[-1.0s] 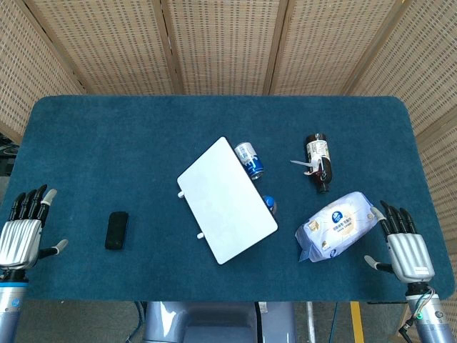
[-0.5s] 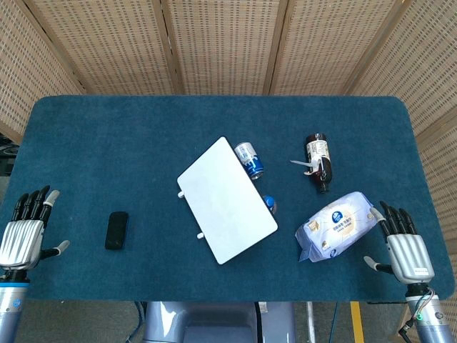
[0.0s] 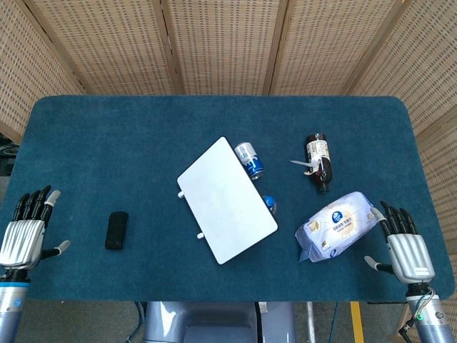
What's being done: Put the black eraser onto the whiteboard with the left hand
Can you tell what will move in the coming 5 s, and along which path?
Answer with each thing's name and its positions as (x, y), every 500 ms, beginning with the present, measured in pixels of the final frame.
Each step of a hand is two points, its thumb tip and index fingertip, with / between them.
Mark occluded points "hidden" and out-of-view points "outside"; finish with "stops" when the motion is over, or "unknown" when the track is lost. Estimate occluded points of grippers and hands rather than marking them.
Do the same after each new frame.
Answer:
left robot hand: (69, 242)/(59, 191) (79, 237)/(76, 187) (77, 235)/(98, 192) (76, 239)/(107, 204) (90, 239)/(127, 213) (100, 241)/(138, 215) (102, 243)/(139, 217) (104, 245)/(136, 222) (104, 247)/(131, 227) (103, 244)/(127, 227) (105, 239)/(126, 222)
right robot hand: (366, 257)/(372, 208) (370, 254)/(378, 206) (372, 253)/(381, 204) (375, 250)/(386, 202) (377, 248)/(388, 200) (379, 246)/(392, 198) stops

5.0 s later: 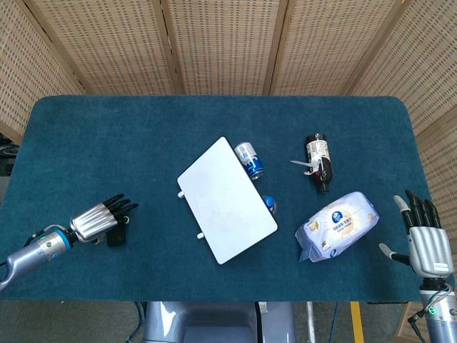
black eraser: (116, 227) (120, 211) (154, 188) (186, 179) (208, 174) (218, 173) stops
left robot hand: (105, 239)/(126, 222) (111, 223)/(131, 205) (149, 200)/(164, 179) (183, 191)/(196, 169) (203, 186)/(216, 164) (212, 185)/(226, 162) (212, 185)/(226, 162) (210, 184)/(224, 160) (201, 187)/(219, 154) (152, 198)/(160, 152) (90, 227)/(82, 177)
right robot hand: (380, 244)/(395, 197) (379, 244)/(394, 197) (381, 244)/(397, 196) (384, 243)/(402, 194) (385, 242)/(404, 194) (386, 242)/(404, 194) (386, 242)/(405, 193) (386, 242)/(406, 193) (387, 242)/(408, 192) (384, 244)/(403, 195) (377, 247)/(391, 198)

